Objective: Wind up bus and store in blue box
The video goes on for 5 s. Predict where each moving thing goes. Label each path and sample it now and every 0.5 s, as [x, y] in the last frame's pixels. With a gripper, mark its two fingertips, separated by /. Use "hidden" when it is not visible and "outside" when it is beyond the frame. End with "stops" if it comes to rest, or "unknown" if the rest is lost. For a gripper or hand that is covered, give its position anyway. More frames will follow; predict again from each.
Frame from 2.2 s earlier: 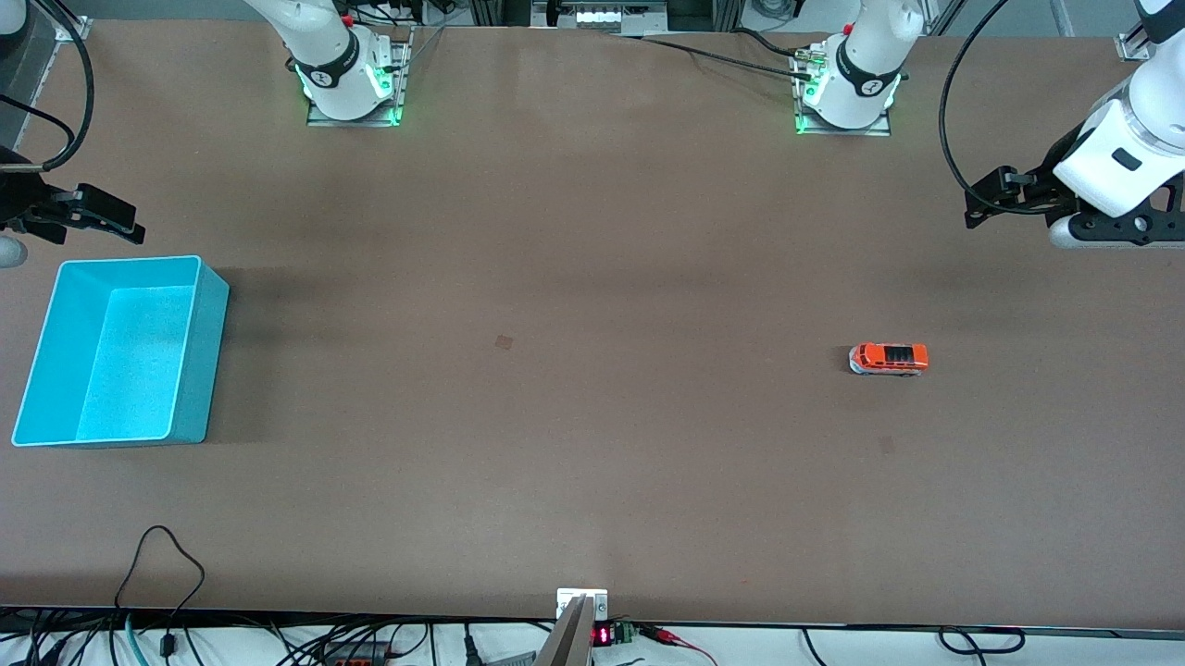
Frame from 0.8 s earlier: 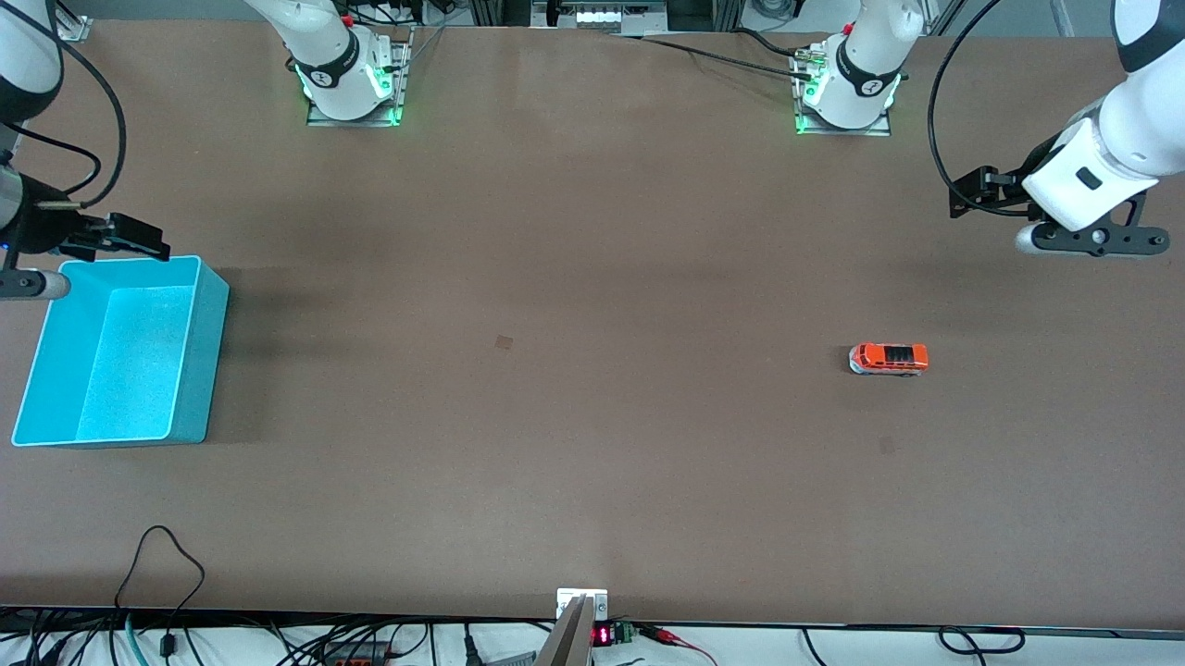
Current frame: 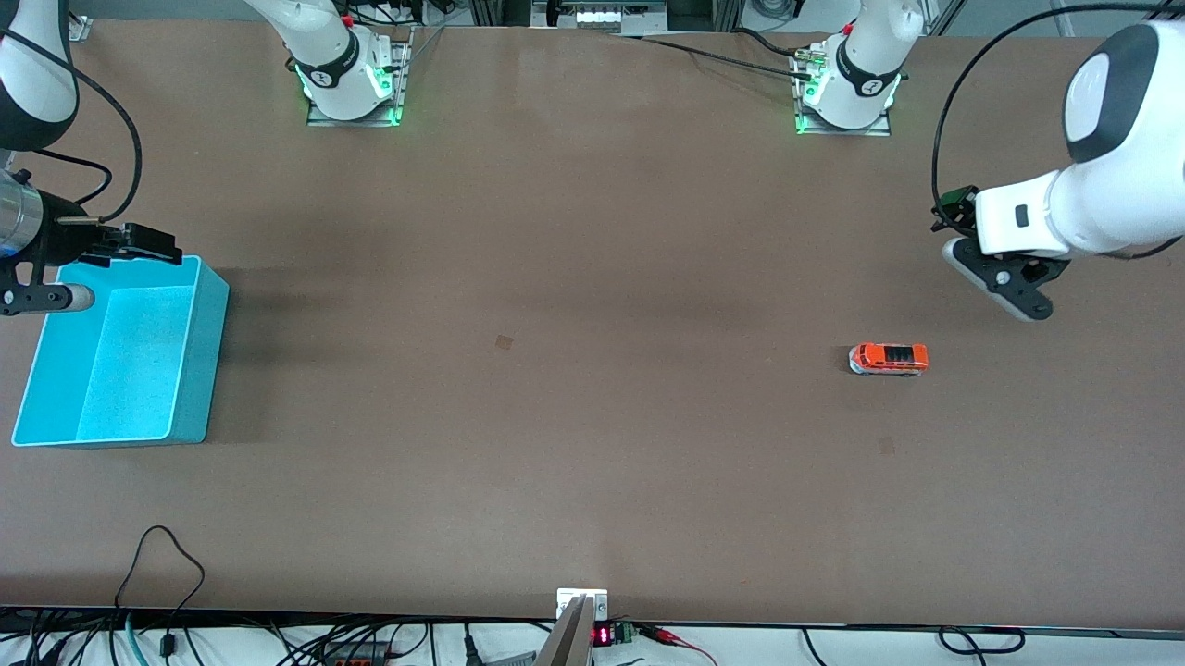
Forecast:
orange toy bus: [889, 359] [889, 359] [889, 359] [889, 359] [889, 359] [894, 359] [946, 357] [1000, 355] [988, 355] [904, 354] [697, 350]
robot's left gripper: [941, 226]/[993, 267] [934, 288]/[952, 345] [911, 326]/[915, 377] [901, 330]/[903, 378] [891, 343]/[892, 369] [892, 344]/[894, 369] [959, 343]/[961, 367] [1009, 342]/[1012, 367] [1009, 323]/[1012, 368] [1015, 310]/[1020, 362] [1012, 277]/[1035, 330]

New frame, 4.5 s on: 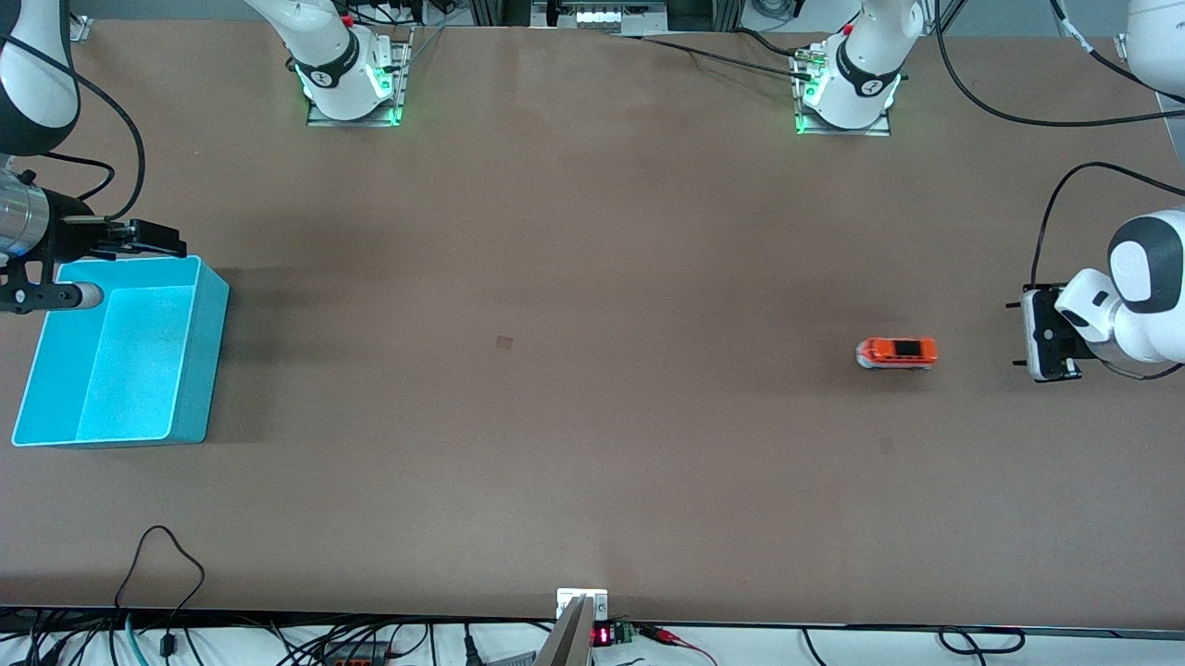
orange toy bus: [898, 353] [682, 350] [473, 346] [404, 343] [335, 341] [266, 339] stops
robot's left gripper: [1013, 308]/[1019, 360] [1009, 276]/[1033, 329] [1004, 252]/[1052, 301] [1029, 211]/[1107, 237] [1031, 215]/[1113, 225] [1017, 214]/[1096, 221] [1013, 213]/[1091, 219] [1013, 213]/[1091, 219] [1013, 213]/[1091, 219] [1012, 210]/[1090, 216] [1013, 202]/[1091, 208]
robot's right gripper: [119, 253]/[183, 250] [119, 253]/[183, 250] [119, 253]/[183, 250] [119, 253]/[183, 249] [119, 252]/[183, 249] [121, 248]/[185, 245] [163, 271]/[218, 250] [218, 315]/[252, 272] [243, 335]/[260, 287] [252, 349]/[263, 302] [264, 361]/[272, 316]

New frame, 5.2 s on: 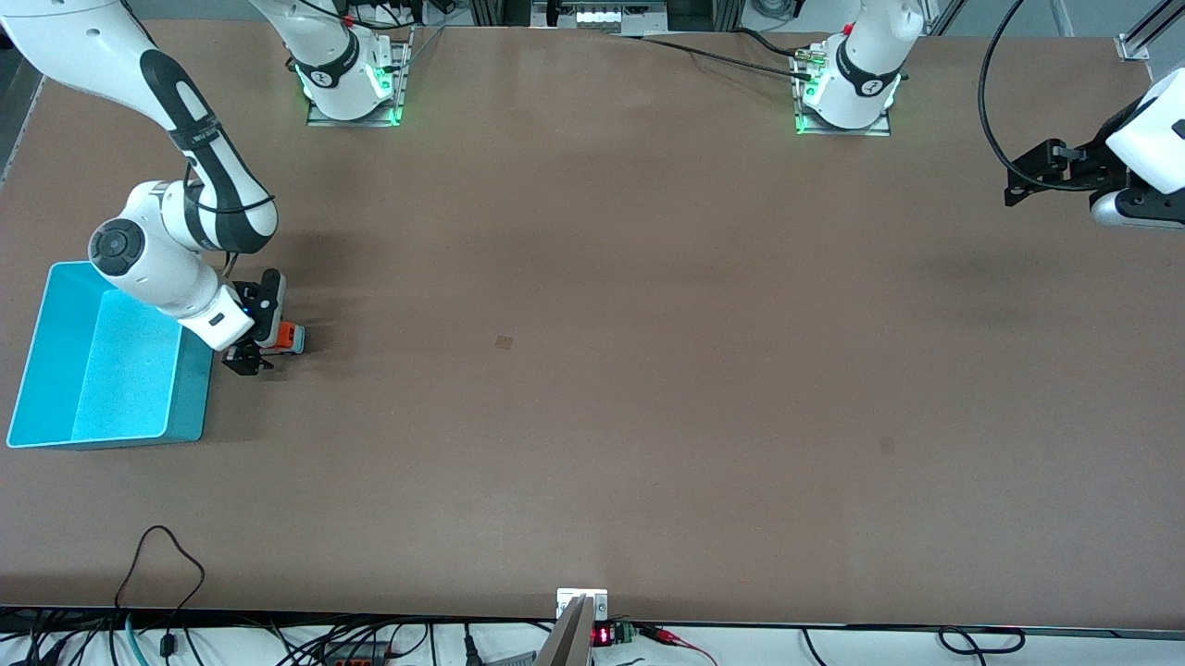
orange toy bus: [265, 339] [263, 341] [270, 338] [259, 326] [173, 303] [128, 303] [129, 313] stops
robot's right gripper: [269, 365]/[277, 320] [272, 361]/[278, 334] [270, 361]/[282, 337] [254, 342]/[281, 323] [160, 325]/[193, 320] [116, 321]/[147, 323] [121, 334]/[150, 335] [121, 336]/[149, 336] [106, 339]/[149, 339] [53, 339]/[112, 337] [63, 236]/[135, 234]

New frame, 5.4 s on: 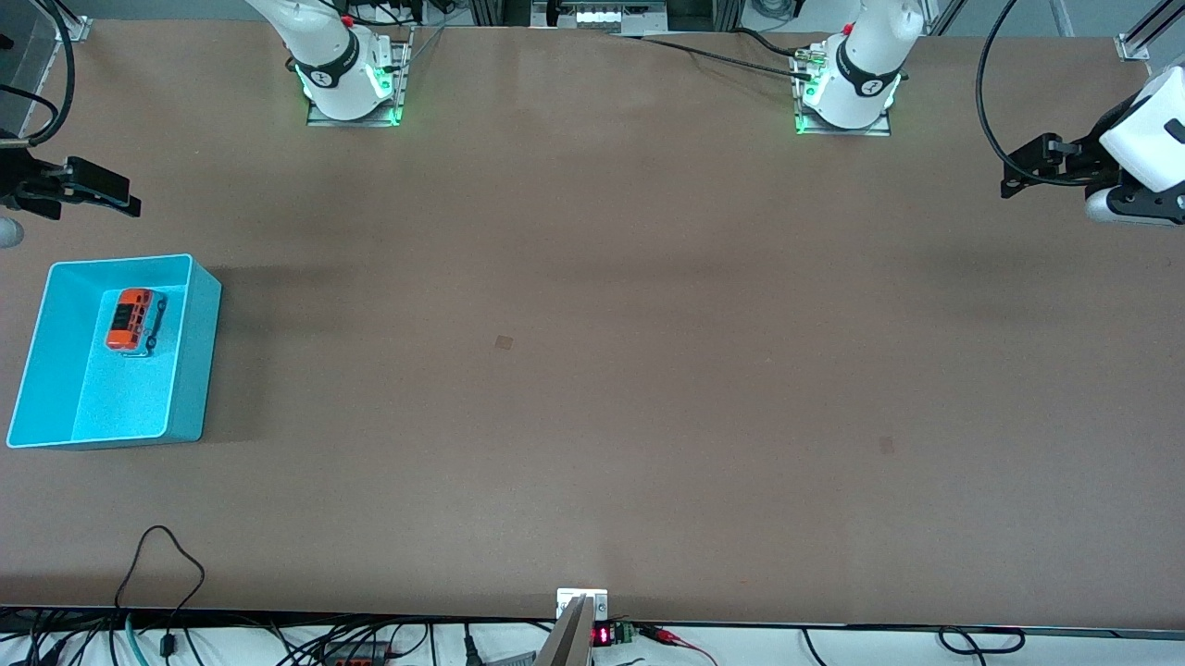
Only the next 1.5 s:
robot's right gripper: [65, 213]/[137, 209] [99, 225]/[168, 224] [119, 241]/[186, 240] [117, 241]/[185, 240]

